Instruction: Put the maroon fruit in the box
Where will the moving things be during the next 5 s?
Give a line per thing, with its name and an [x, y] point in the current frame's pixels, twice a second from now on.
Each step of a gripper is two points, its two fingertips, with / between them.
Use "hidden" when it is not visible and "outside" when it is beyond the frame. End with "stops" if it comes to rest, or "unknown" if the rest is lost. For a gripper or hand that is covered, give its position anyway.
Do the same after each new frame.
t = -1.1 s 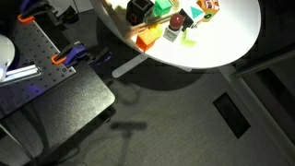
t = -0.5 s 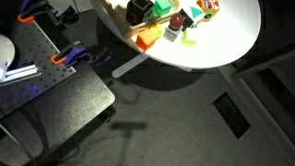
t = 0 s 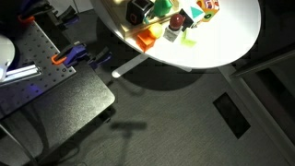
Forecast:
black robot gripper: outside outside outside outside outside [174, 6]/[190, 16] [173, 12]/[187, 21] [172, 17]/[183, 26] [173, 13]/[183, 23] outside outside

